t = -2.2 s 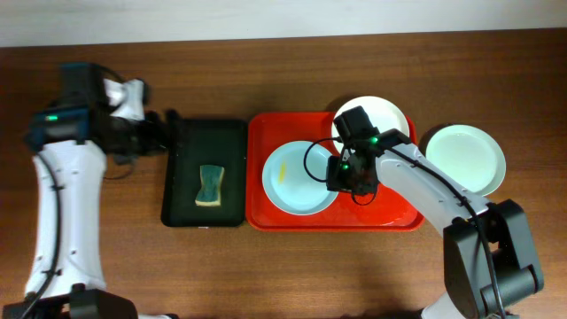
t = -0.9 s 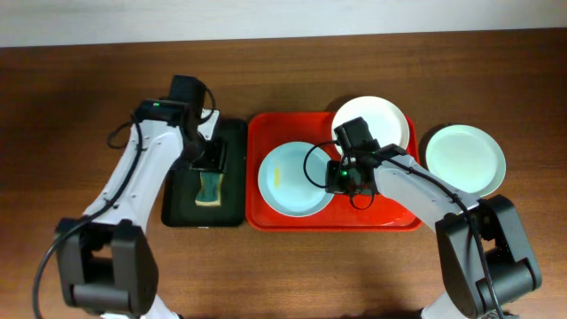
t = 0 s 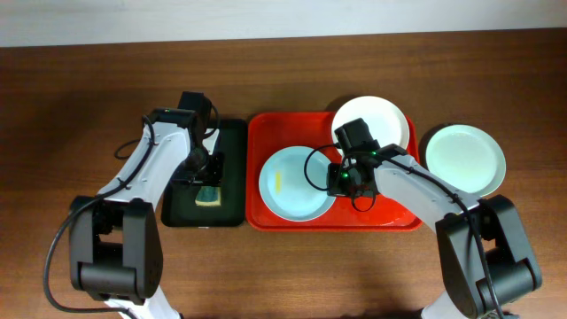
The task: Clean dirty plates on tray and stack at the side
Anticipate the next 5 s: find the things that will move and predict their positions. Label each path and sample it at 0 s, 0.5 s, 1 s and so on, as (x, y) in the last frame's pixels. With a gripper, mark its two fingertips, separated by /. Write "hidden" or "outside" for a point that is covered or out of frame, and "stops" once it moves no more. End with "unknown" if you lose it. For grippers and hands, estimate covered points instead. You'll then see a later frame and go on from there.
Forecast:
green and yellow sponge: (210, 185) (210, 185) (210, 185) (210, 185) (210, 185) (210, 185) (207, 175) (198, 149) (196, 142) (209, 150) (235, 158)
robot's left gripper: (202, 184)/(219, 184) (205, 186)/(220, 187) (204, 187)/(215, 187) (201, 183)/(215, 182) (201, 180)/(214, 180) (204, 185)/(215, 185) (211, 186)/(211, 186) (192, 133)/(192, 133) (193, 140)/(193, 140) (181, 141)/(181, 141) (211, 141)/(211, 141)

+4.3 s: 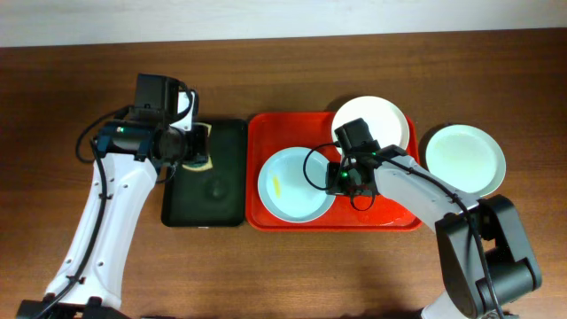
green and yellow sponge: (198, 147) (225, 155) (251, 163) (265, 169) (271, 174) (277, 178) (282, 161) (276, 176) (282, 172) (274, 180) (290, 183)
robot's left gripper: (197, 145)/(197, 145) (199, 140)/(199, 140) (243, 152)/(243, 152) (267, 166)/(267, 166) (268, 163)/(268, 163) (277, 173)/(277, 173) (285, 158)/(285, 158) (277, 176)/(277, 176) (291, 176)/(291, 176) (273, 176)/(273, 176) (300, 187)/(300, 187)

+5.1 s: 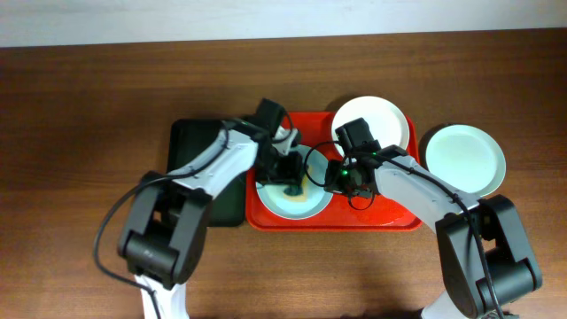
green and yellow sponge: (295, 183) (290, 181) (279, 180) (244, 180) (208, 180) stops
light blue plate: (294, 182) (294, 182) (294, 182) (294, 182) (294, 182) (295, 182) (296, 183) (301, 170) (262, 142) (211, 102) (200, 74)
robot's left gripper: (300, 181)/(300, 181) (281, 163)/(281, 163) (301, 183)/(301, 183) (247, 143)/(247, 143) (209, 174)/(209, 174) (195, 167)/(216, 165) (117, 128)/(160, 105) stops
robot's right gripper: (333, 186)/(333, 186) (333, 185)/(333, 186) (333, 186)/(333, 186) (333, 186)/(334, 186) (333, 186)/(334, 187) (330, 186)/(339, 188) (332, 187)/(338, 189) (340, 178)/(340, 178) (303, 133)/(303, 133) (257, 102)/(257, 102) (243, 62)/(243, 62)

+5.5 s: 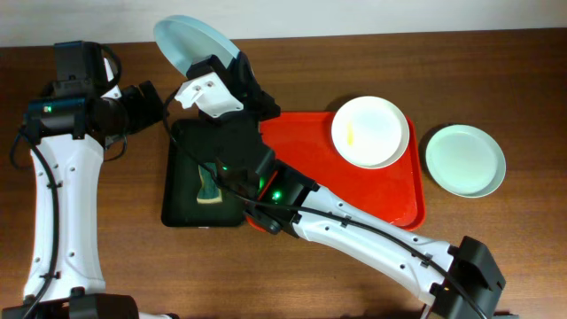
light blue plate: (198, 51) (271, 69) (344, 86) (417, 103) (436, 127) (454, 151) (465, 163) stops
robot's right gripper: (243, 56)/(243, 55) (260, 91)/(261, 91) (302, 101)/(302, 101) (461, 120)/(461, 120) (529, 159)/(529, 159) (503, 188)/(503, 188) (495, 181)/(508, 197) (472, 165)/(492, 184) (426, 109)/(451, 114) (402, 119)/(434, 123) (402, 117)/(433, 121)

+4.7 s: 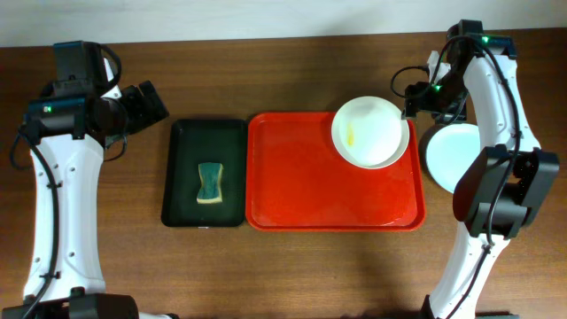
white plate: (370, 132) (370, 132) (370, 132) (370, 132) (370, 132) (368, 133) (362, 139) (347, 153) (331, 167) (321, 176) (321, 176)
robot's right gripper: (402, 117)/(433, 122) (399, 115)/(437, 120) (412, 113)/(424, 114) (405, 117)/(416, 118) (396, 117)/(407, 118) (398, 121)/(404, 121) (400, 129)/(400, 129) (380, 153)/(380, 153) (361, 172)/(361, 172) (355, 172)/(363, 172) (367, 159)/(377, 159)

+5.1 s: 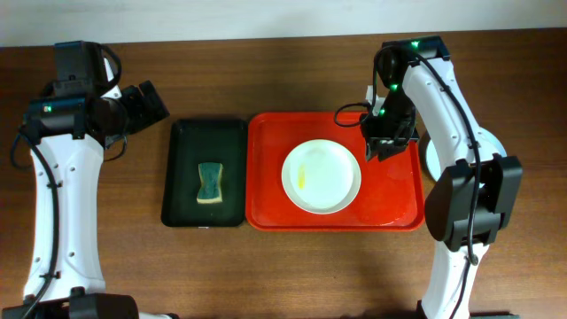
robot's left gripper: (117, 129)/(160, 105) (117, 129)/(160, 105) (117, 129)/(160, 105) (117, 129)/(160, 105) (117, 129)/(160, 105) (117, 129)/(160, 105) (166, 159)/(208, 144) (208, 163)/(223, 160) (210, 177)/(220, 176) (206, 183)/(217, 181) (201, 179)/(211, 178)
robot's right gripper: (367, 160)/(377, 160) (373, 156)/(383, 155) (375, 162)/(386, 162) (364, 178)/(374, 178) (356, 179)/(359, 179) (352, 171)/(362, 172) stops

